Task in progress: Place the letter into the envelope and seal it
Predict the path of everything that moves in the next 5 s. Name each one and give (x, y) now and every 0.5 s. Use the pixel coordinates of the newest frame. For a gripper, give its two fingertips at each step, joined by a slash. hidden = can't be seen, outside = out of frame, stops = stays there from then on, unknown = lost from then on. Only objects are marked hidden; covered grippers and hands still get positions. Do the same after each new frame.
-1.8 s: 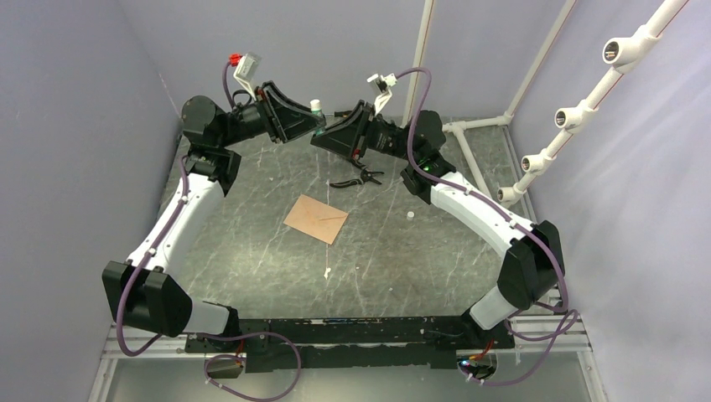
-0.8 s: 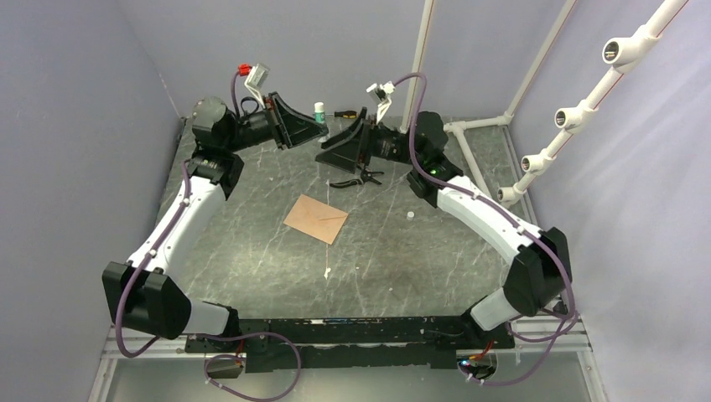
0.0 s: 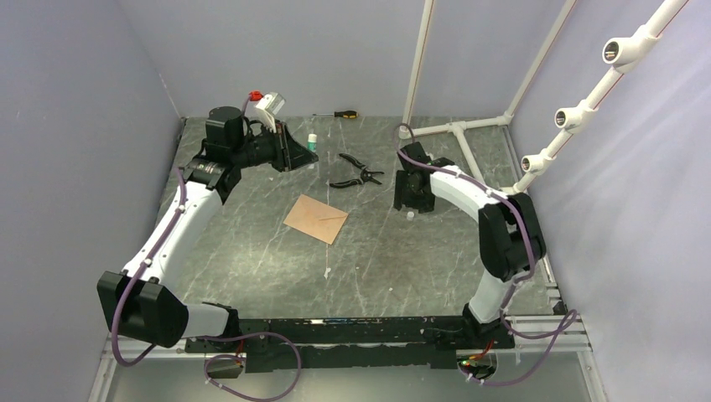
green and white glue stick: (312, 147) (312, 148) (317, 151) (324, 157) (331, 160) (333, 160) (334, 162) (332, 178) (331, 186) stops
small translucent glue cap: (410, 215) (410, 215) hidden (348, 144) (343, 145) (339, 149) (339, 152) (337, 171) (336, 181) (336, 186) hidden
robot's left gripper: (314, 155)/(316, 156) (315, 155)/(317, 156) (317, 157)/(319, 158) (328, 164)/(330, 165) (332, 168)/(333, 170) (335, 167)/(337, 170) (338, 168)/(339, 171) (331, 181)/(332, 184) (328, 194)/(329, 197) (329, 196)/(330, 199) (328, 190)/(330, 193)
robot's right gripper: (401, 209)/(420, 211) (407, 215)/(417, 216) (408, 213)/(412, 214) (358, 149)/(360, 150) (344, 143)/(345, 144) (342, 149)/(344, 150) (343, 150)/(344, 150) (340, 168)/(342, 168) (336, 186)/(338, 186) stops

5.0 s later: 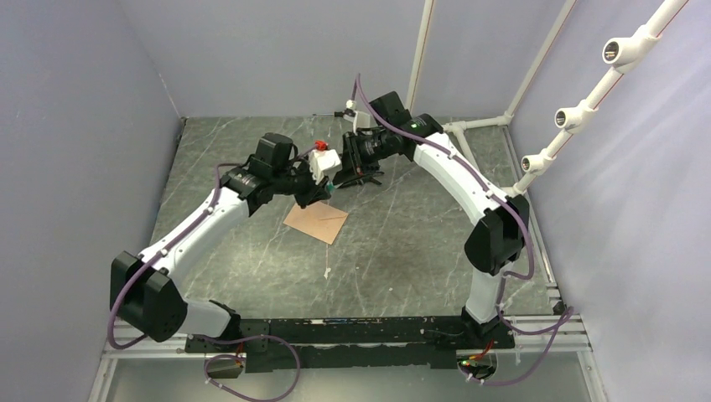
green and white glue stick: (329, 188) (330, 184) (331, 183) (332, 182) (332, 173) (337, 169) (346, 179) (351, 187) stops
small translucent glue cap: hidden hidden hidden hidden hidden (343, 162) (352, 174) (358, 184) stops
robot's left gripper: (329, 190)/(330, 193) (330, 187)/(331, 191) (328, 188)/(330, 191) (330, 190)/(331, 193) (332, 172)/(334, 176) (334, 174)/(336, 177) (342, 200)/(344, 202) (345, 191)/(349, 197) (334, 185)/(344, 201) (296, 133)/(326, 144) (231, 170)/(269, 170)
robot's right gripper: (334, 184)/(338, 184) (334, 185)/(338, 184) (334, 187)/(337, 187) (335, 187)/(338, 187) (333, 167)/(344, 169) (363, 142)/(385, 152) (383, 157)/(407, 165) (389, 160)/(411, 167) (391, 159)/(414, 166) (401, 152)/(433, 162) (422, 141)/(457, 153)

